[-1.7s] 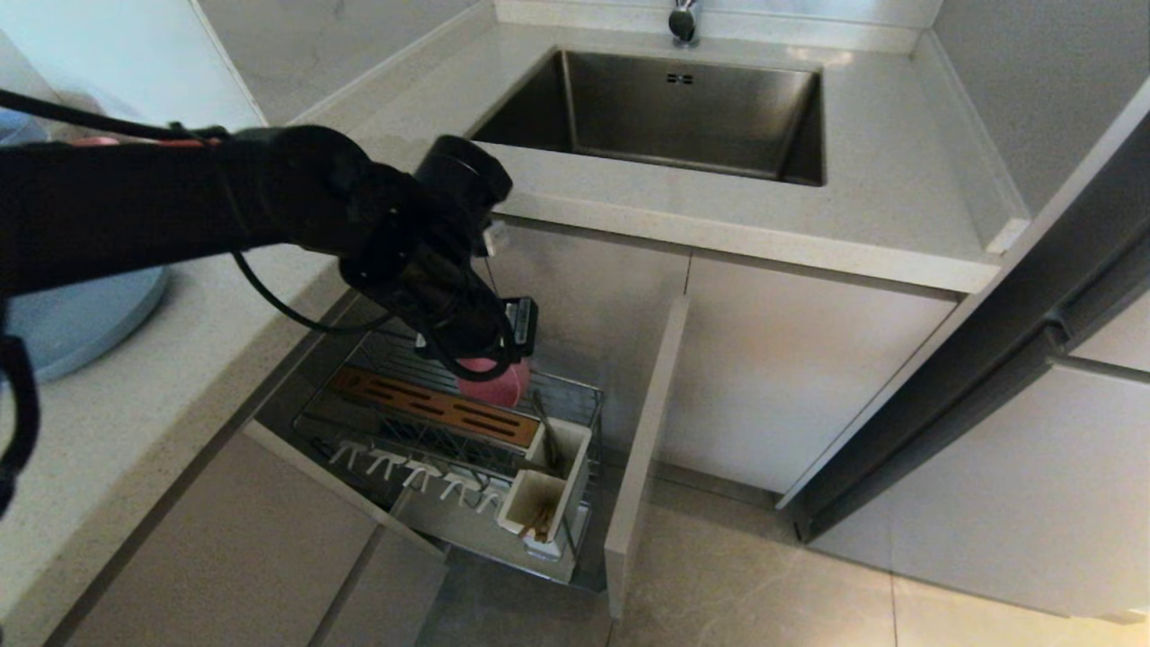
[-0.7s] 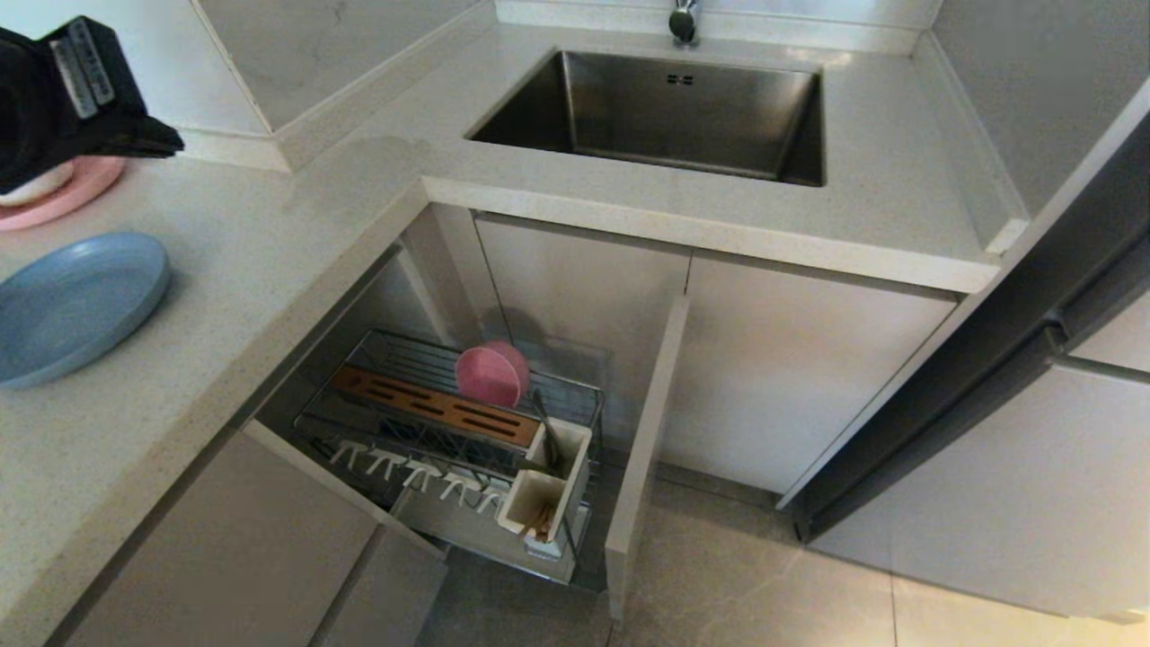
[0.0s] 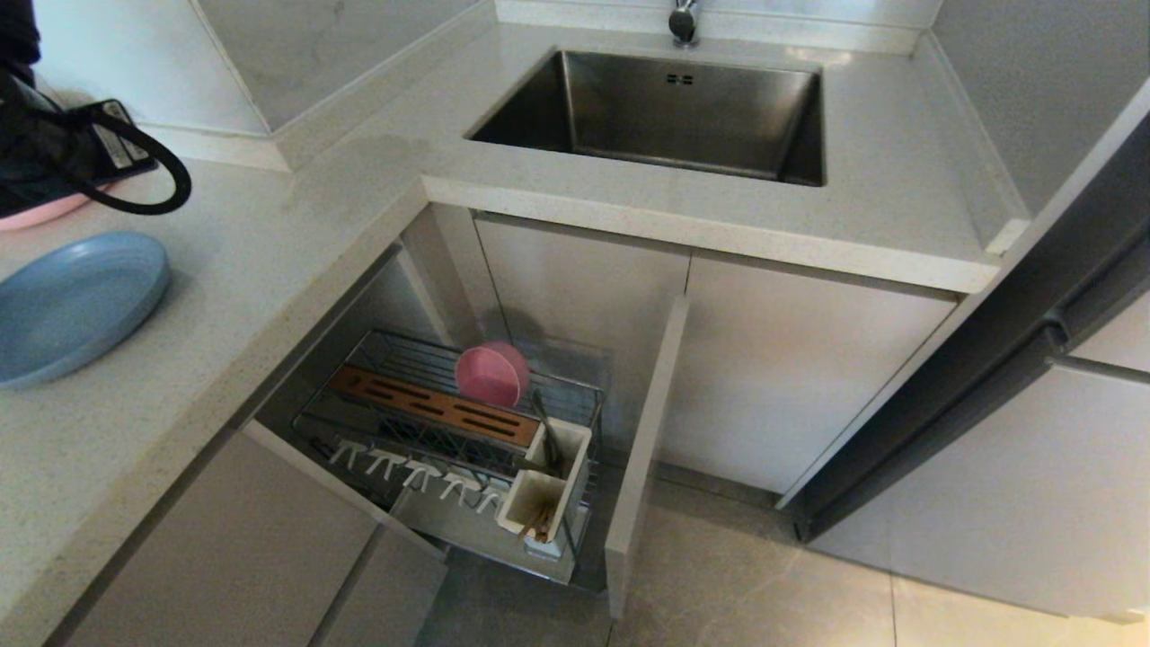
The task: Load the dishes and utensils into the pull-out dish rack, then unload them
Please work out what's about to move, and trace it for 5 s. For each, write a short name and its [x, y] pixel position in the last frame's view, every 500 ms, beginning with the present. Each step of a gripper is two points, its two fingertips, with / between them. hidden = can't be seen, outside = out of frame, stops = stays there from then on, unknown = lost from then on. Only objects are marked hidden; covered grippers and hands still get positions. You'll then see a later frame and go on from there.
blue plate: [65, 309] [65, 309] [65, 309] [65, 309] [65, 309] [65, 309] [61, 308] [37, 294] [7, 273] hidden [0, 225]
robot's left gripper: [79, 176]/[101, 171] [83, 230]/[172, 213] [87, 247]/[196, 227] [99, 260]/[211, 240] [95, 264]/[207, 243] [94, 265]/[195, 245] [150, 256]/[153, 255] [134, 238]/[137, 237] [32, 135]/[36, 134] outside outside

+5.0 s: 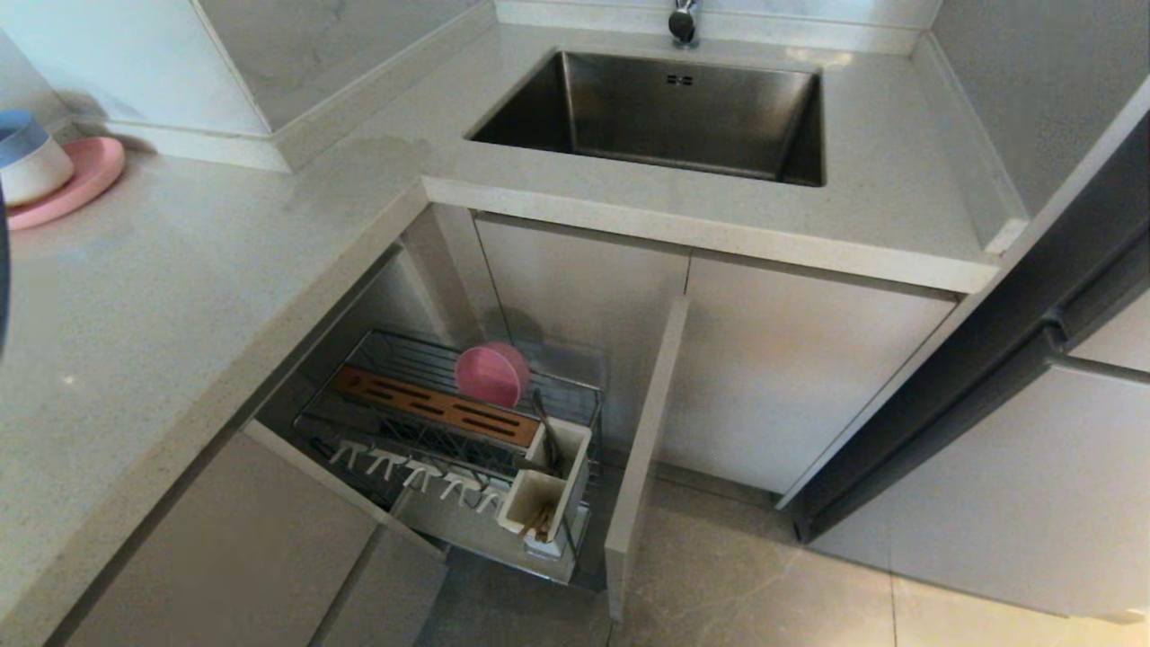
blue plate: [0, 225] [70, 197] [165, 202] [298, 258] [431, 315] [438, 358] [441, 396] [455, 422] [459, 414] [463, 406] [465, 399]
robot's left gripper: outside outside [111, 32]/[110, 26] [304, 146]/[305, 142] [393, 202]/[394, 199] [410, 263]/[411, 260] [414, 301]/[416, 298] [430, 330]/[431, 327] [455, 347]/[456, 345] [455, 335]/[456, 333] [444, 314]/[445, 312]

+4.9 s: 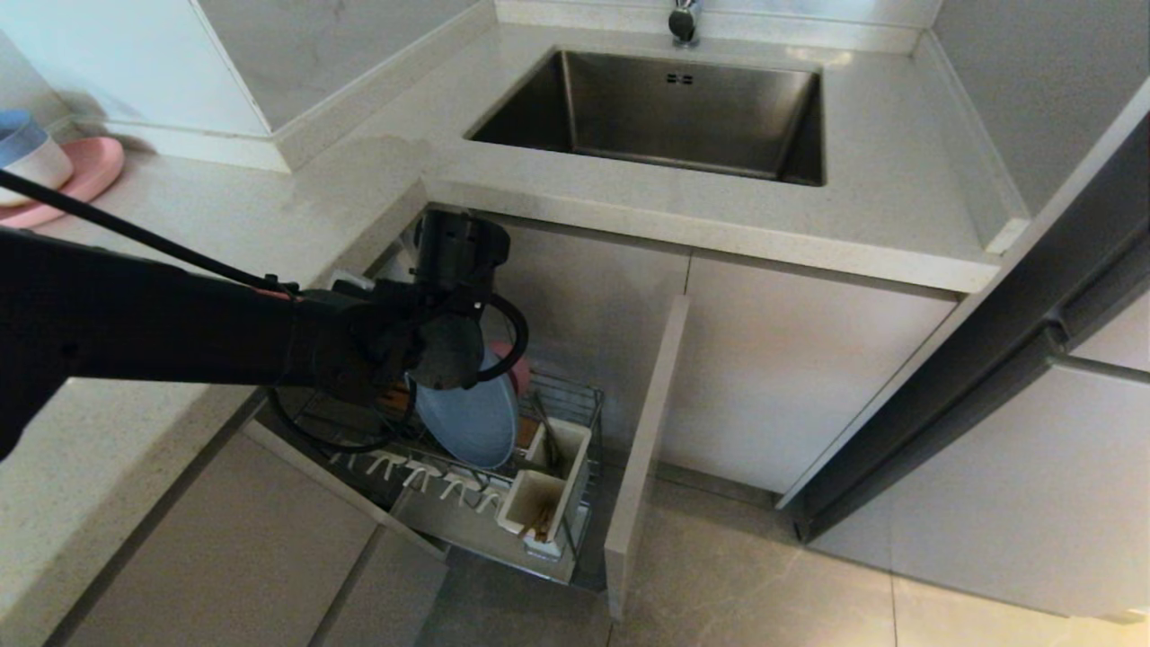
blue plate: [465, 401] [465, 392] [466, 390] [467, 403] [467, 408] [464, 405] [462, 408] [463, 415] [461, 422] [460, 430] [460, 442]
robot's left gripper: [447, 317]/[448, 315] [444, 302]/[445, 300] [449, 312]/[449, 310] [455, 327]/[456, 324] [456, 335]/[457, 333] [448, 327]/[448, 325] [443, 337]/[444, 335] [445, 353]/[446, 351] [444, 358]/[445, 356] [441, 374]/[442, 371] [446, 387]/[447, 385]

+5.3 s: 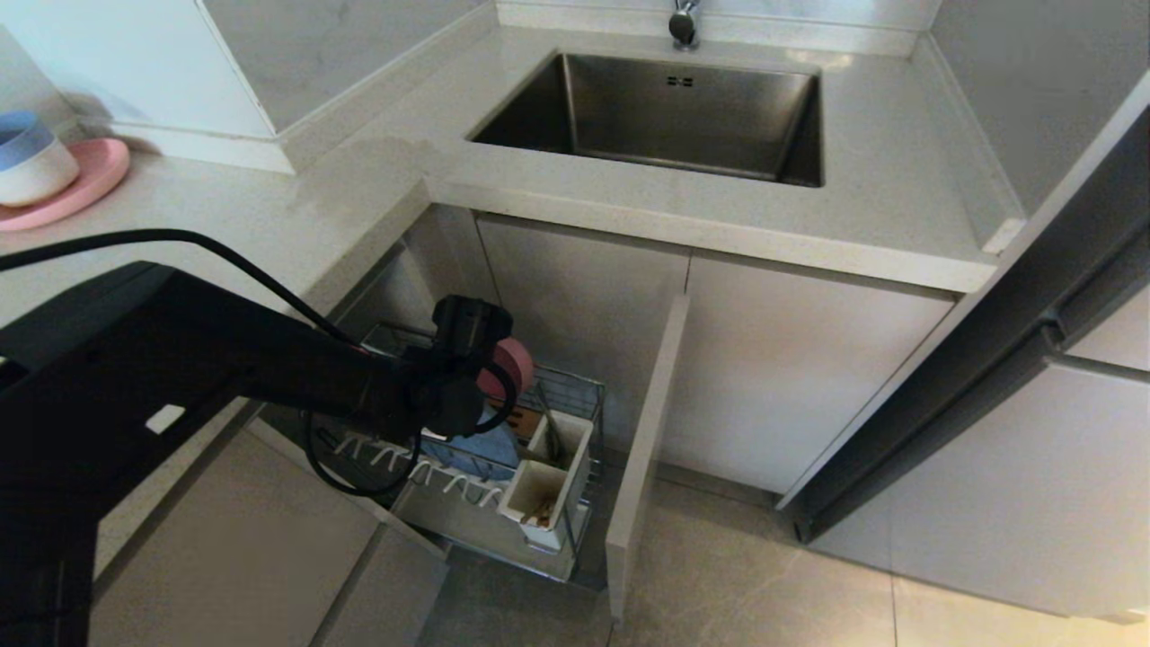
robot's left gripper: [447, 388]/[448, 386] [442, 391]/[449, 375] [427, 401]/[451, 350] [416, 396]/[448, 329] [415, 380]/[454, 301] [419, 339]/[436, 309] [396, 301]/[397, 299] [252, 216]/[254, 214] outside outside outside

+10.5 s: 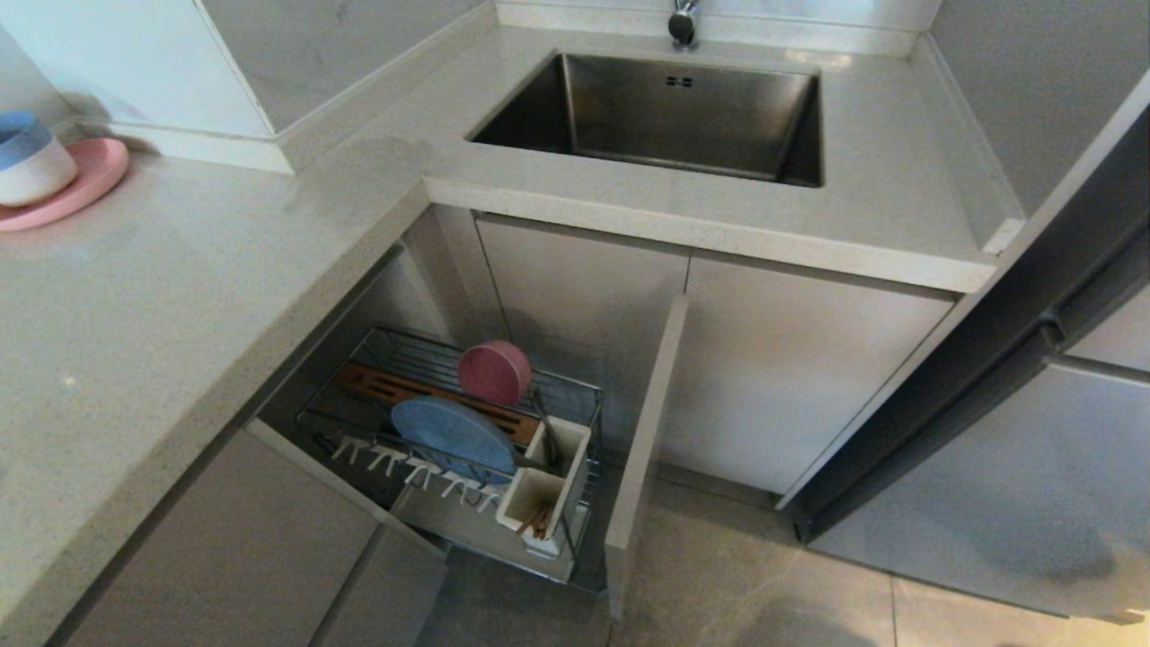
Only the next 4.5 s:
robot's left gripper: outside outside outside outside [289, 102]/[290, 99] [391, 181]/[392, 179] [424, 294]/[425, 292] [426, 352]/[427, 350] [438, 382]/[439, 381] [428, 410]/[451, 376]

